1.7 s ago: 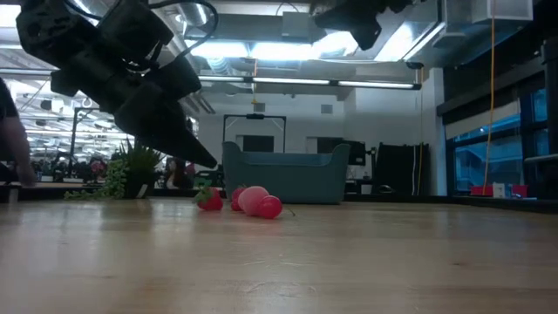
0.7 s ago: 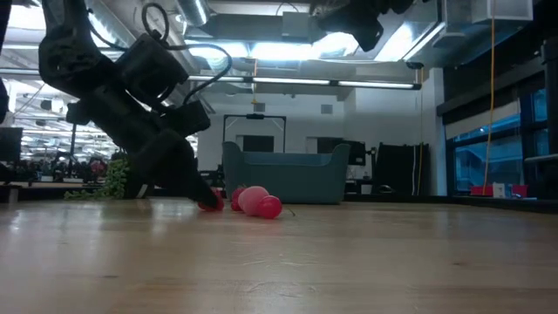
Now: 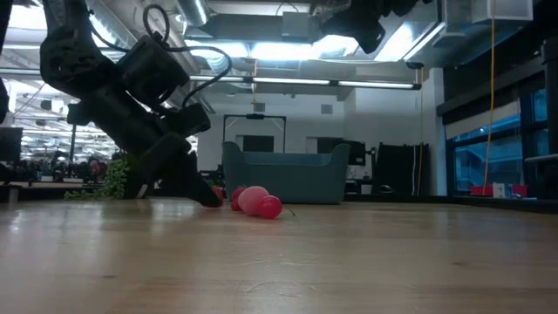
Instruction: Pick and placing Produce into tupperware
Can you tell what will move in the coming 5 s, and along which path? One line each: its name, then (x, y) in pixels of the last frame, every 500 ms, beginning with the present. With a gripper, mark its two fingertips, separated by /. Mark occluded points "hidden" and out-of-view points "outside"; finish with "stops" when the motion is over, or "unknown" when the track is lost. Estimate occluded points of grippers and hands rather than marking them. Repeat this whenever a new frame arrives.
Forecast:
red strawberry: (210, 198) (234, 173) (259, 148) (278, 127) hidden hidden hidden hidden hidden hidden hidden
robot's left gripper: (216, 204)/(217, 204) (242, 151)/(245, 146) (279, 106)/(285, 103) (285, 141)/(290, 139) (290, 174)/(297, 173) (288, 181)/(296, 179) (276, 188)/(285, 185) (278, 188)/(290, 182) (279, 128)/(287, 121) (219, 86)/(220, 77) (197, 82)/(196, 72)
robot's right gripper: outside/(323, 30) (334, 7)/(325, 39) outside/(337, 7) outside outside/(378, 0) outside/(379, 5) outside/(379, 7) outside/(380, 10) outside/(381, 11) outside/(355, 8) (303, 54)/(308, 71)

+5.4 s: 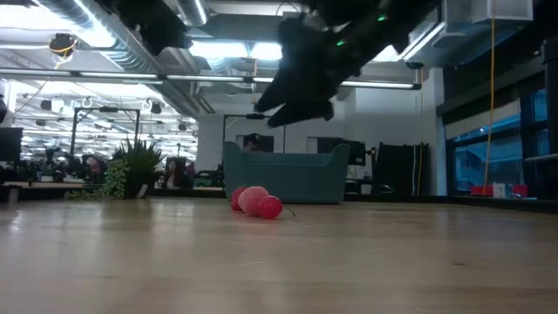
red strawberry: (242, 199) (242, 199) (242, 199) (242, 199) (238, 200) (241, 200) (232, 170) (236, 123) (271, 90) (281, 113) (273, 149)
robot's left gripper: (192, 45)/(186, 31) (182, 50)/(176, 35) (182, 50)/(176, 35) (182, 50)/(176, 35) (183, 50)/(176, 35) (183, 51)/(177, 36) (183, 51)/(176, 37) (183, 51)/(176, 37) (183, 51)/(176, 37) (184, 54)/(179, 41) (184, 54)/(179, 41)
robot's right gripper: (259, 109)/(270, 124) (233, 162)/(255, 170) (231, 190)/(256, 196) (230, 190)/(255, 196) (224, 205)/(250, 212) (229, 207)/(247, 212) (221, 197)/(234, 200) (228, 129)/(237, 131) (271, 84)/(278, 86) (269, 123)/(276, 126) (261, 156)/(270, 162)

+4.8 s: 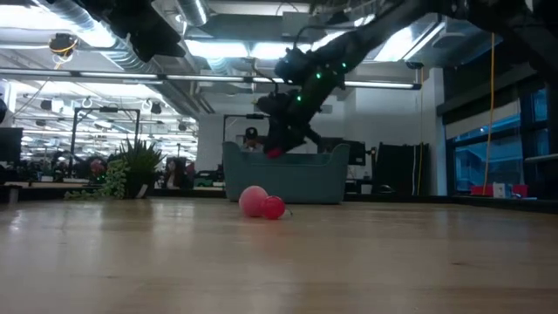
robot's right gripper: (264, 151)/(272, 155) (238, 164)/(247, 173) (235, 171)/(246, 179) (232, 170)/(246, 180) (239, 127)/(250, 136) (262, 66)/(273, 70) (328, 48)/(337, 47) (372, 74)/(376, 76) (349, 111)/(351, 120) (338, 124)/(342, 136) (329, 114)/(334, 128)

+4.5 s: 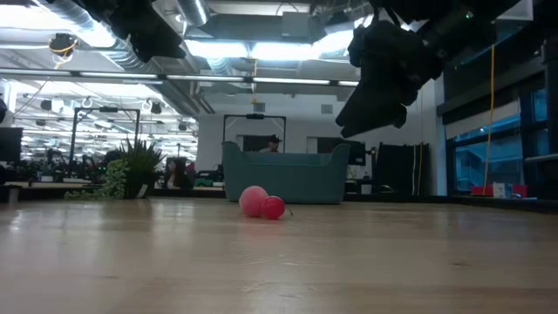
red cherry with stem: (273, 208) (273, 208) (273, 208) (273, 208) (273, 208) (273, 208) (273, 208) (273, 208) (275, 197) (279, 172) (283, 146)
robot's right gripper: (338, 125)/(342, 137) (330, 115)/(335, 129) (300, 133)/(305, 151) (270, 179)/(271, 185) (272, 198)/(271, 200) (268, 191)/(269, 196) (271, 204)/(271, 206) (257, 218)/(260, 214) (263, 225)/(265, 221) (270, 230)/(271, 228) (275, 217)/(276, 216)

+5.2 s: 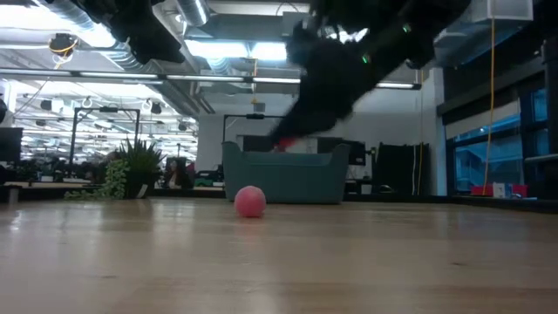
red cherry with stem: (285, 136) (277, 145) (269, 153) (262, 164) hidden hidden hidden hidden hidden hidden hidden
robot's left gripper: (183, 60)/(179, 49) (183, 61)/(179, 49) (183, 61)/(180, 50) (183, 61)/(180, 50) (183, 61)/(179, 50) (183, 61)/(179, 50) (183, 61)/(180, 50) (183, 61)/(180, 50) (183, 61)/(180, 50) (183, 61)/(180, 50) (173, 100)/(168, 90)
robot's right gripper: (272, 150)/(274, 153) (266, 66)/(271, 73) (266, 133)/(272, 135) (254, 169)/(261, 173) (245, 175)/(255, 181) (257, 137)/(266, 144) (296, 59)/(299, 69) (346, 18)/(340, 33) (406, 8)/(395, 28) (382, 84)/(376, 102) (377, 87)/(369, 107)

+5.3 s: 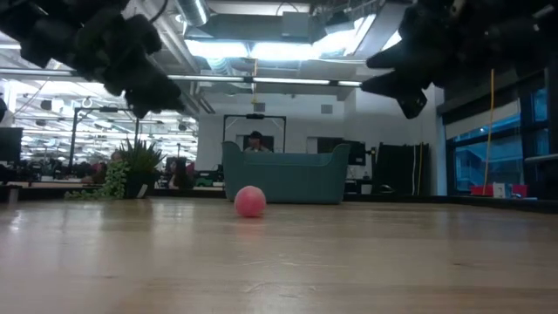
robot's left gripper: (183, 108)/(178, 96) (198, 120)/(189, 109) (223, 124)/(214, 118) (227, 126)/(222, 118) (227, 134)/(224, 127) (219, 127)/(221, 119) (216, 124)/(218, 116) (215, 125)/(217, 118) (212, 128)/(214, 122) stops
robot's right gripper: (368, 67)/(361, 89) (350, 47)/(345, 70) (317, 39)/(314, 57) (290, 48)/(291, 66) (279, 115)/(286, 129) (251, 160)/(257, 164) (251, 182)/(257, 184) (250, 191)/(254, 193) (243, 197)/(248, 199) (240, 204)/(245, 205) (240, 204)/(245, 205)

